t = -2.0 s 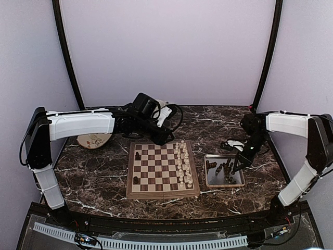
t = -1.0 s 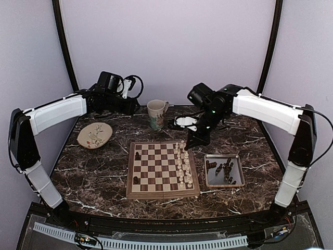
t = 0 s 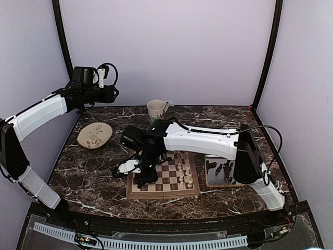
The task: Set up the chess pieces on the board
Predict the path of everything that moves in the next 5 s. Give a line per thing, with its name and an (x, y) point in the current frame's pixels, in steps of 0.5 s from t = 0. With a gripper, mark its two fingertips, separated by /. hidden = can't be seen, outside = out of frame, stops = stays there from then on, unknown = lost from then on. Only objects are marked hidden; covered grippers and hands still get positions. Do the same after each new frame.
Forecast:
robot's left gripper: (108, 92)/(118, 93) (110, 93)/(120, 93) (111, 93)/(120, 93) (112, 93)/(121, 93) (112, 93)/(121, 93) (115, 97)/(124, 98) (132, 111)/(139, 113) (156, 126)/(163, 130) (158, 127)/(165, 132) (159, 129)/(166, 134) (160, 130)/(167, 136)
robot's right gripper: (140, 185)/(140, 183) (138, 187)/(137, 185) (137, 187)/(137, 185) (137, 188)/(136, 185) (137, 191)/(136, 183) (150, 188)/(148, 180) (201, 165)/(202, 158) (229, 158)/(233, 152) (231, 164)/(234, 159) (232, 165)/(233, 164) (234, 164)/(235, 162)

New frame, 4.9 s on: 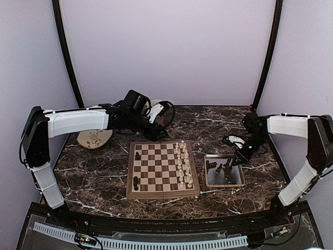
tall dark chess piece: (231, 168) (233, 167) (234, 157) (221, 141) (189, 157) (160, 172) (155, 172) stops
robot's left gripper: (160, 130)/(167, 136) (161, 131)/(168, 136) (165, 134)/(171, 139) (168, 133)/(174, 138) (134, 105)/(144, 108) (132, 103)/(143, 106) (134, 105)/(144, 108) (150, 114)/(157, 118) (154, 152)/(159, 157) (155, 163)/(159, 169) (155, 168)/(157, 172)
robot's right gripper: (233, 164)/(234, 163) (236, 163)/(237, 162) (238, 153)/(239, 153) (224, 138)/(224, 137) (185, 143)/(185, 141) (161, 172)/(161, 170) (158, 172)/(158, 167) (207, 147)/(208, 141) (226, 141)/(230, 136) stops

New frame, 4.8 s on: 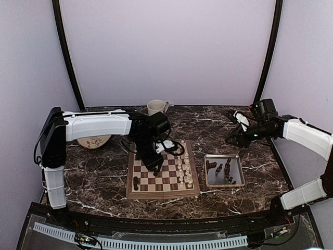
tall dark chess piece: (155, 172) (155, 172) (144, 166) (135, 162) (136, 165) stops
robot's left gripper: (155, 167)/(158, 172) (153, 169)/(155, 171) (138, 162)/(140, 164) (135, 160)/(137, 161) (136, 162)/(137, 163) (136, 162)/(138, 164) (137, 164)/(139, 165) (133, 161)/(139, 165) (149, 135)/(155, 140) (155, 129)/(161, 134) (159, 126)/(165, 132)
robot's right gripper: (226, 141)/(229, 136) (226, 141)/(229, 136) (226, 141)/(229, 137) (226, 142)/(229, 137) (226, 143)/(228, 139) (226, 143)/(228, 139) (226, 144)/(228, 139) (225, 144)/(228, 139) (228, 133)/(231, 128) (230, 137)/(234, 132) (226, 159)/(229, 154)

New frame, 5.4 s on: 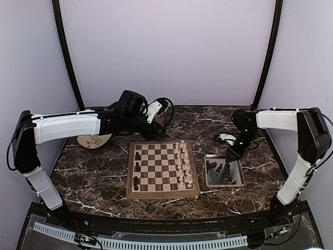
tall dark chess piece: (227, 163) (226, 156) (210, 144) (168, 145) (154, 163) (152, 166) (152, 166) (152, 166) (152, 166) (150, 164) (145, 160)
robot's left gripper: (159, 126)/(165, 132) (160, 127)/(166, 133) (148, 116)/(157, 122) (127, 100)/(138, 104) (124, 99)/(135, 103) (125, 99)/(136, 103) (141, 117)/(149, 123) (150, 155)/(154, 161) (151, 161)/(155, 166) (150, 161)/(152, 164) (145, 156)/(147, 159)
robot's right gripper: (227, 161)/(228, 160) (228, 155)/(229, 154) (210, 141)/(211, 140) (167, 146)/(167, 143) (150, 165)/(151, 162) (153, 167)/(154, 162) (203, 143)/(205, 138) (220, 148)/(222, 144) stops

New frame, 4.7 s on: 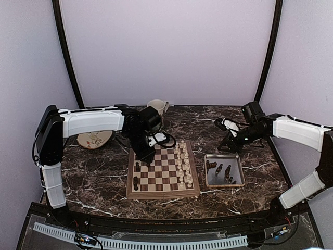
tall dark chess piece: (148, 162) (142, 159) (138, 160) (137, 161) (138, 162) (138, 162) (138, 162) (138, 162) (138, 162) (138, 162) hidden
dark chess pawn: (220, 167) (220, 167) (220, 167) (220, 167) (220, 167) (220, 167) (220, 167) (220, 167) (220, 161) (200, 151) (168, 161)
robot's left gripper: (149, 160)/(151, 162) (143, 156)/(145, 159) (137, 157)/(139, 160) (137, 157)/(139, 160) (137, 157)/(140, 161) (138, 148)/(143, 154) (164, 134)/(169, 140) (165, 139)/(170, 145) (166, 136)/(171, 141) (154, 123)/(161, 128) (125, 100)/(134, 103)
robot's right gripper: (219, 149)/(221, 144) (218, 150)/(221, 145) (218, 150)/(220, 146) (218, 150)/(220, 146) (218, 151)/(220, 146) (218, 149)/(221, 144) (223, 153)/(225, 149) (220, 168)/(222, 163) (221, 165)/(221, 164) (212, 144)/(213, 142) (169, 160)/(169, 157)

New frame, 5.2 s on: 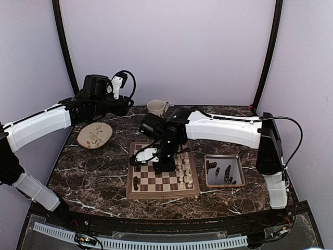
dark chess pawn: (157, 172) (147, 184) (145, 186) stops
dark chess pawn: (217, 171) (217, 171) (217, 171) (217, 171) (217, 171) (217, 171) (217, 171) (217, 171) (217, 171) (216, 170) (215, 163)
robot's left gripper: (123, 100)/(132, 103) (122, 100)/(131, 103) (123, 100)/(132, 103) (123, 100)/(133, 103) (124, 101)/(133, 104) (126, 103)/(135, 106) (128, 107)/(137, 110) (128, 106)/(137, 110) (129, 108)/(138, 111) stops
robot's right gripper: (158, 173)/(157, 171) (148, 185)/(147, 183) (145, 187)/(145, 185) (145, 189)/(145, 185) (148, 189)/(147, 183) (185, 155)/(186, 148) (215, 166)/(217, 161) (217, 171)/(219, 166) (218, 171)/(219, 168) (217, 172)/(218, 170) (217, 168)/(218, 167)

